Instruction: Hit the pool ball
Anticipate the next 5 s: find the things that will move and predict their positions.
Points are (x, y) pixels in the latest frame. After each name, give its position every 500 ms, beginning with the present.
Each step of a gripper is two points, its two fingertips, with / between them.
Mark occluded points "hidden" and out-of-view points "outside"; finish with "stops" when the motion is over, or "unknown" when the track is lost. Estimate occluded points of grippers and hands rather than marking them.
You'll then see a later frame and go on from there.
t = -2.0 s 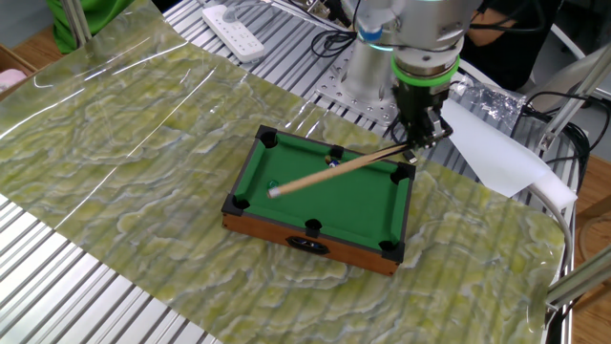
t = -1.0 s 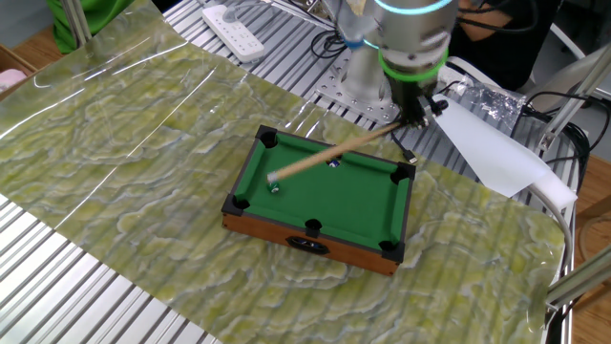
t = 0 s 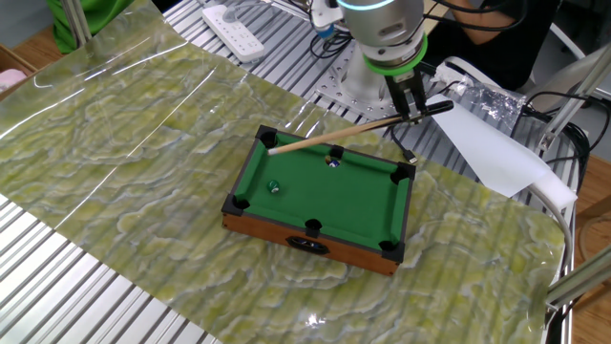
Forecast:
wooden pool cue with black handle: (361, 128) (361, 130) (357, 131) (357, 131) (357, 132) (357, 131) (358, 130) (359, 128) (377, 123) (384, 126) (383, 129)
gripper: (418, 120)/(415, 113) (417, 120)/(415, 113) (414, 120)/(412, 114) (414, 120)/(412, 114) (414, 120)/(411, 114) (414, 120)/(411, 114) (414, 121)/(412, 114) (418, 120)/(416, 113) (435, 115)/(432, 108) stops

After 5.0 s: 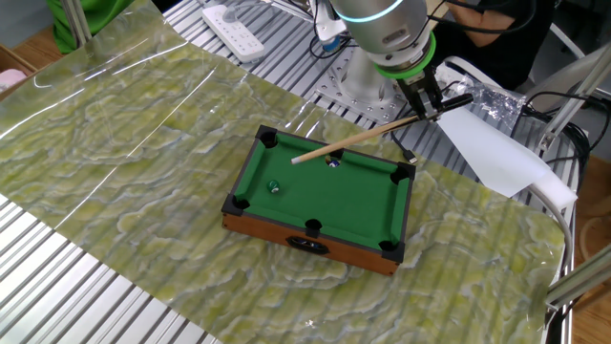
wooden pool cue with black handle: (383, 129) (382, 132) (381, 136) (379, 137) (376, 140) (375, 142) (373, 144) (370, 145) (366, 146) (360, 148) (354, 146)
gripper: (436, 116)/(433, 110) (437, 121)/(434, 114) (435, 122)/(432, 116) (432, 124)/(429, 117) (430, 126)/(427, 120) (427, 128)/(424, 122) (425, 129)/(423, 122) (422, 130)/(419, 124) (418, 131)/(415, 125) (411, 132)/(408, 125) (406, 131)/(403, 125)

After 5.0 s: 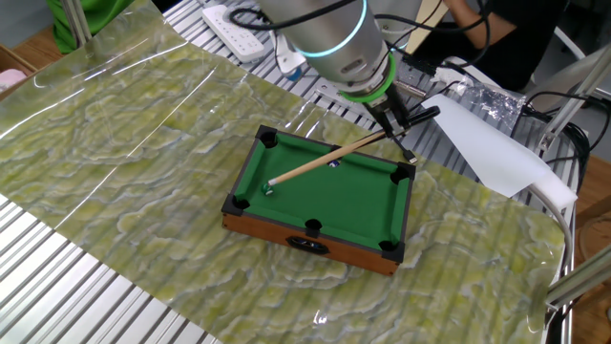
wooden pool cue with black handle: (354, 146) (354, 146) (354, 146) (367, 134) (373, 127) (370, 119) (366, 111) (364, 104) (363, 105) stops
gripper: (406, 131)/(403, 124) (406, 130)/(403, 124) (408, 130)/(405, 123) (421, 120)/(418, 113) (429, 114)/(426, 107) (428, 113)/(425, 106) (423, 113)/(423, 106) (420, 115)/(421, 108) (415, 119)/(416, 113) (414, 121)/(415, 115) (413, 126)/(415, 120)

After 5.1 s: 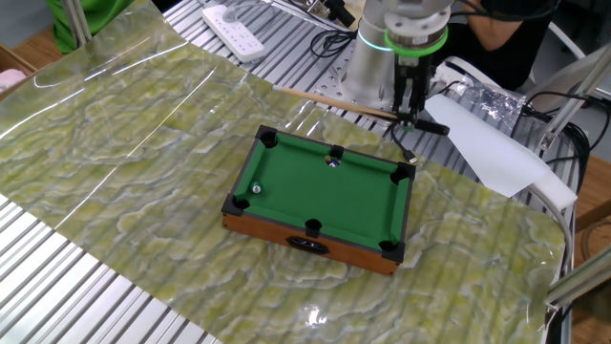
wooden pool cue with black handle: (361, 109) (359, 112) (360, 120) (359, 124) (356, 126) (354, 131) (351, 138) (349, 142) (349, 148) (348, 152) (346, 154)
gripper: (412, 129)/(414, 122) (410, 130)/(412, 124) (410, 140)/(412, 134) (409, 144)/(411, 138) (406, 147)/(408, 141) (404, 151)/(406, 145) (400, 160)/(402, 154) (400, 163)/(402, 157) (399, 169)/(401, 163) (398, 172)/(400, 166) (396, 174)/(398, 168)

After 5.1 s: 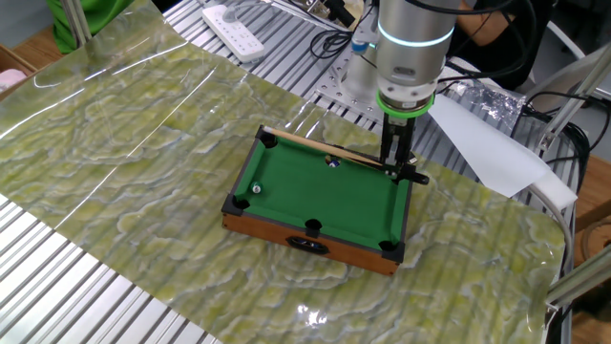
wooden pool cue with black handle: (346, 155) (343, 162) (340, 170) stops
gripper: (395, 175)/(397, 170) (394, 178)/(396, 172) (394, 180)/(396, 173) (395, 174)/(397, 167) (396, 162)/(397, 154) (394, 150)/(394, 142) (385, 143)/(383, 135) (377, 135)/(374, 127) (364, 128)/(359, 121) (352, 121)/(346, 114) (336, 110)/(336, 110)

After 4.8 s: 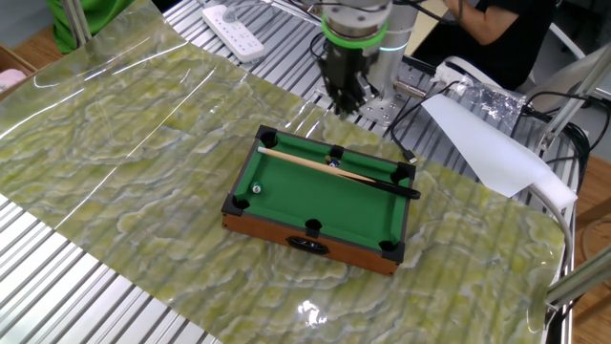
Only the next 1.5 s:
gripper: (346, 118)/(339, 111) (333, 109)/(333, 109) stops

